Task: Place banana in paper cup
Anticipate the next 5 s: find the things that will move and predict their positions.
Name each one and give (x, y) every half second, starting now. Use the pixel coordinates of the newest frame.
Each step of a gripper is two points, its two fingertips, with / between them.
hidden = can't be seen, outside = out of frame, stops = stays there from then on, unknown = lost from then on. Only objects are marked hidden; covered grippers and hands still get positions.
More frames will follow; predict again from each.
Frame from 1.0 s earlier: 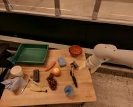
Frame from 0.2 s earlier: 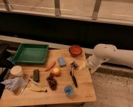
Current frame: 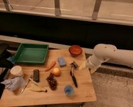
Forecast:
robot's right gripper: (80, 70)/(92, 72) (80, 70)/(92, 72) (80, 70)/(92, 72) (79, 70)/(91, 71) (66, 68)/(78, 67) (51, 74)/(63, 70) (52, 74)/(64, 70) (44, 77)/(55, 71) (35, 79)/(46, 73) (33, 81)/(44, 74) (33, 82)/(44, 77)

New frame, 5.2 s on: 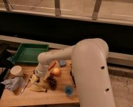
yellow banana peel: (37, 87) (37, 87) (37, 90) (38, 87) (38, 76) (32, 64) (28, 63) (24, 64) (20, 66) (17, 66) (14, 68)
robot's right gripper: (33, 84)/(43, 79) (30, 87)/(40, 81) (32, 87)/(37, 85) (35, 84)/(36, 83) (35, 72)/(36, 72) (31, 58)/(32, 58) (27, 56)/(28, 55) (26, 57)/(26, 56) (18, 59)/(19, 59) (14, 61)/(15, 60) (8, 64)/(14, 60)

